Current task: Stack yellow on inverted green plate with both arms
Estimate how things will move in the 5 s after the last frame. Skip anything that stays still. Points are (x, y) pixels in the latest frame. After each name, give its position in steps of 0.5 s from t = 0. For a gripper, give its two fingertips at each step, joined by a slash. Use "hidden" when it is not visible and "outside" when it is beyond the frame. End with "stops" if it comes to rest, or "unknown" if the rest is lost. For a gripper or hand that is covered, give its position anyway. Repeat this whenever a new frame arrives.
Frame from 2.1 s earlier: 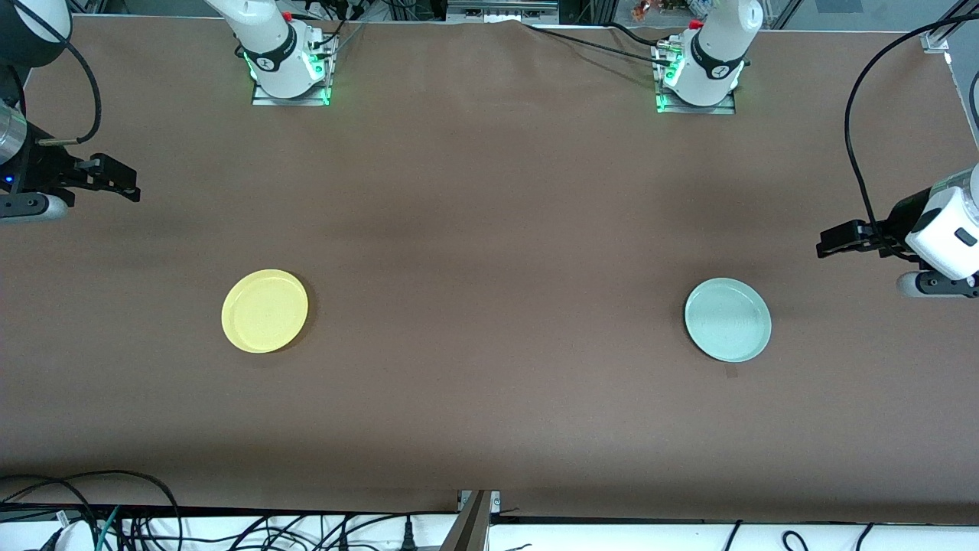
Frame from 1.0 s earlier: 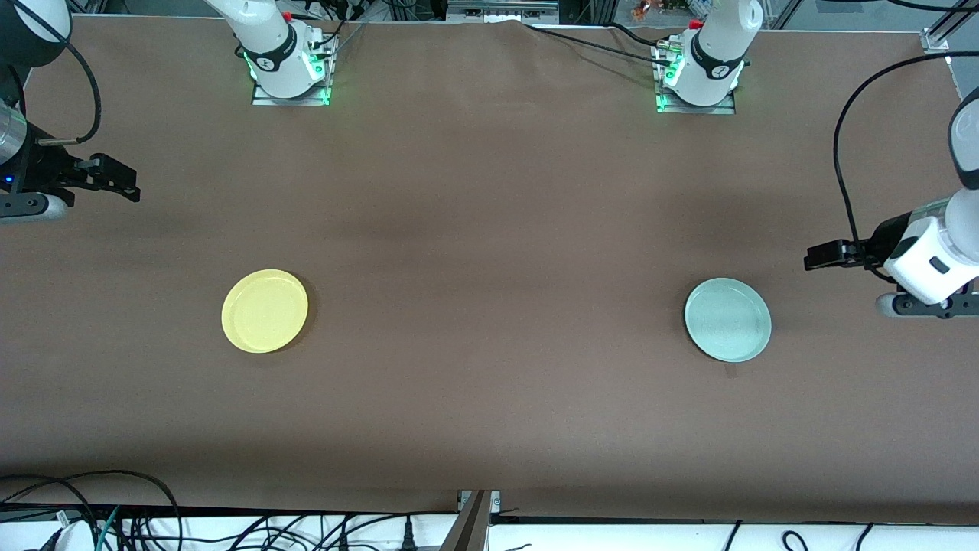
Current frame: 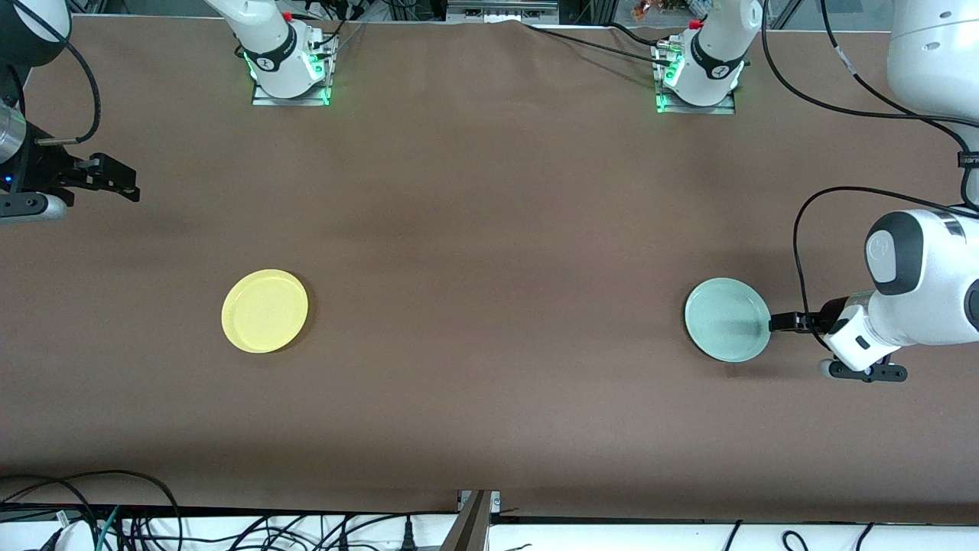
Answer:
pale green plate: (728, 320) (728, 320) (728, 320) (726, 316) (721, 309) (706, 322) (680, 340) (618, 358) (590, 375) (547, 347) (531, 339)
robot's left gripper: (771, 326)/(816, 329) (762, 319)/(799, 324) (752, 315)/(786, 319) (748, 308)/(778, 312) (754, 310)/(761, 311) (758, 316)/(759, 316) (719, 349)/(720, 349) (662, 367)/(664, 367) (614, 382)/(615, 383) (555, 348)/(555, 348) (537, 336)/(537, 336)

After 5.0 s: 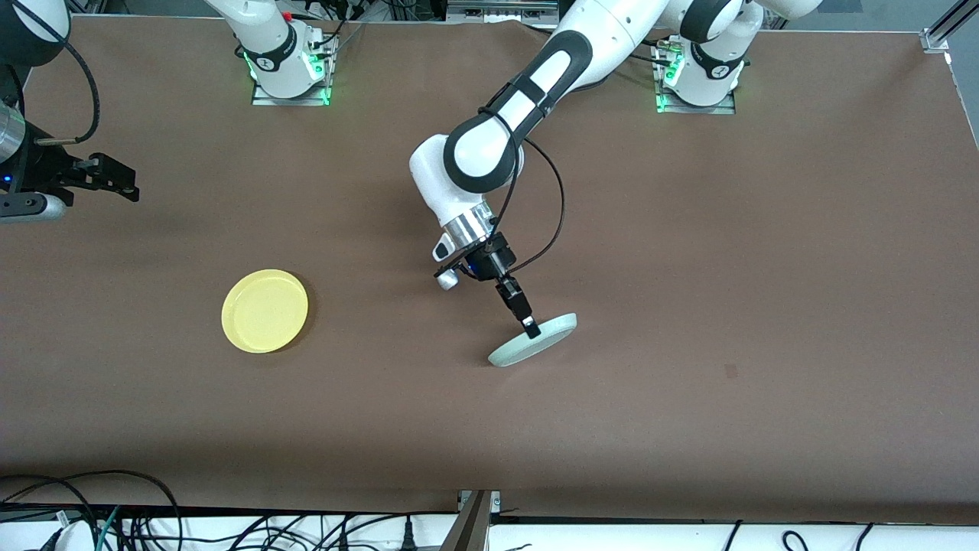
pale green plate: (532, 340) (519, 332) (498, 317) (491, 317) stops
yellow plate: (265, 311) (265, 311) (265, 311) (265, 311) (265, 311) (265, 311) (259, 320) (292, 310) (386, 299) (471, 301) (486, 306)
robot's left gripper: (537, 335)/(537, 336) (522, 323)/(522, 323) (494, 291)/(494, 291) (463, 264)/(483, 267) (464, 271)/(505, 273) (590, 321)/(644, 329) (753, 311)/(810, 317) (812, 254)/(871, 257) stops
robot's right gripper: (73, 200)/(133, 196) (53, 196)/(112, 196) (67, 205)/(122, 206) (131, 262)/(174, 267) (169, 296)/(205, 304) (209, 306)/(227, 311) (221, 310)/(222, 310) (247, 292)/(247, 293) (344, 279)/(345, 279) (435, 278)/(435, 279) (449, 284)/(449, 285)

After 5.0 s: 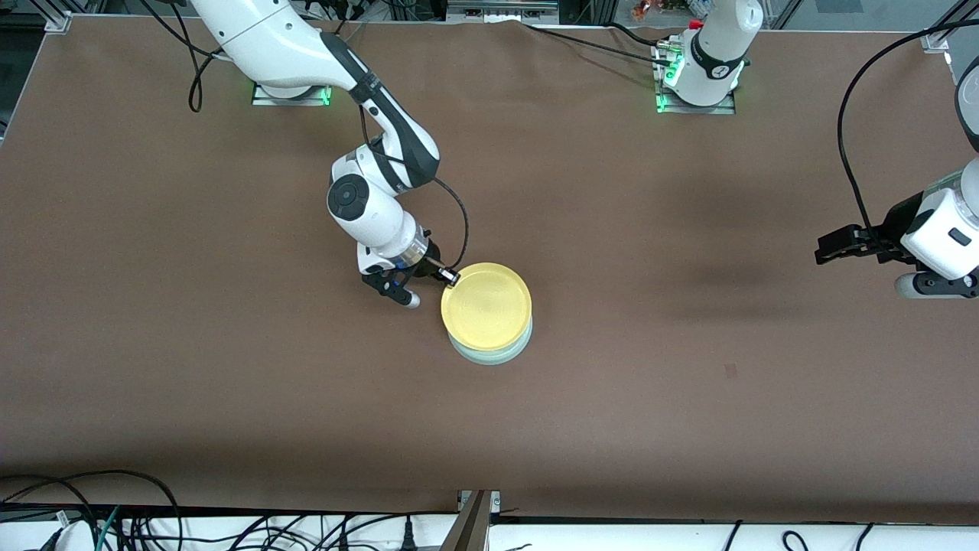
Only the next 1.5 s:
robot's right gripper: (449, 284)/(450, 284) (444, 289)/(453, 294) (374, 274)/(409, 292) (249, 234)/(296, 245)

